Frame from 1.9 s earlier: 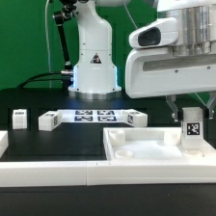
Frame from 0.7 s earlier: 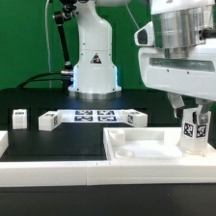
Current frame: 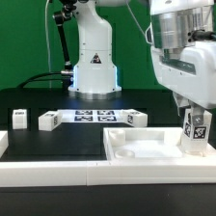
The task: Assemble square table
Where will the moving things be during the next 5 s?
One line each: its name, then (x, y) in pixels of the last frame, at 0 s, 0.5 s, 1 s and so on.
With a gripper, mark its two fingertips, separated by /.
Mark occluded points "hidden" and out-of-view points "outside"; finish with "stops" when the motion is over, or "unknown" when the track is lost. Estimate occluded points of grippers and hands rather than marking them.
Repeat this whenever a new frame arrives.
gripper: (187, 118)/(195, 123) (187, 117)/(197, 125) (184, 116)/(210, 126) (178, 118)/(214, 123) (177, 121)/outside (177, 122)/outside (186, 122)/(204, 121) (186, 122)/(205, 122) (189, 121)/(205, 124) (193, 121)/(205, 125) (191, 120)/(209, 127)

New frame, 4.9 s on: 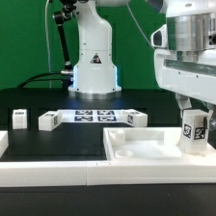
gripper: (194, 121)/(205, 125) (184, 119)/outside (177, 119)/outside (177, 122)/outside (177, 124)/(214, 119) (186, 123)/(202, 121) (186, 122)/(204, 122) (188, 121)/(206, 124) (190, 121)/(205, 125) (186, 120)/(210, 127) (180, 121)/outside

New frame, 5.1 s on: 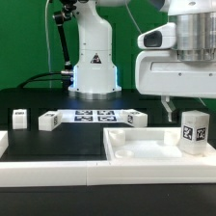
gripper: (179, 121)/outside (181, 124)/outside (181, 127)/outside (183, 127)/(211, 122) (189, 126)/(204, 123) (187, 126)/(205, 125) (186, 125)/(204, 127) (187, 124)/(203, 128) (185, 124)/(205, 129) (176, 125)/(214, 129) (176, 127)/outside

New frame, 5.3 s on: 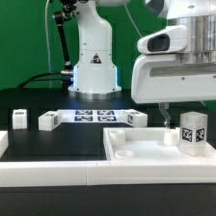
gripper: (176, 128)/outside (178, 130)/(214, 124) (181, 130)/(208, 124) (187, 129)/(201, 126) (181, 129)/(199, 128) (184, 128)/(202, 129) (183, 128)/(200, 130) (186, 127)/(196, 131) (190, 126)/(198, 132) (185, 123)/(211, 132) (179, 125)/(214, 131)

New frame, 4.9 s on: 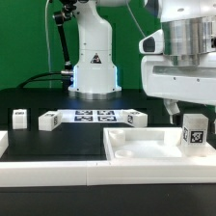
gripper: (180, 125)/(214, 131) (179, 125)/outside (179, 127)/outside (184, 128)/(209, 126) (187, 127)/(205, 127) (187, 126)/(205, 128) (187, 125)/(203, 129) (189, 124)/(202, 129) (192, 124)/(198, 129) (193, 124)/(194, 129) (191, 121)/(197, 131)

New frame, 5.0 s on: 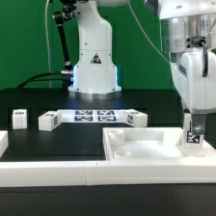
gripper: (191, 121)/(197, 131) (188, 120)/(208, 130) (183, 119)/outside (178, 110)/outside (176, 110)/(214, 113) (176, 106)/(214, 108) (174, 108)/(213, 108) (176, 110)/(209, 107) (175, 113)/(204, 109) (157, 113)/(183, 109) (156, 113)/(181, 109)

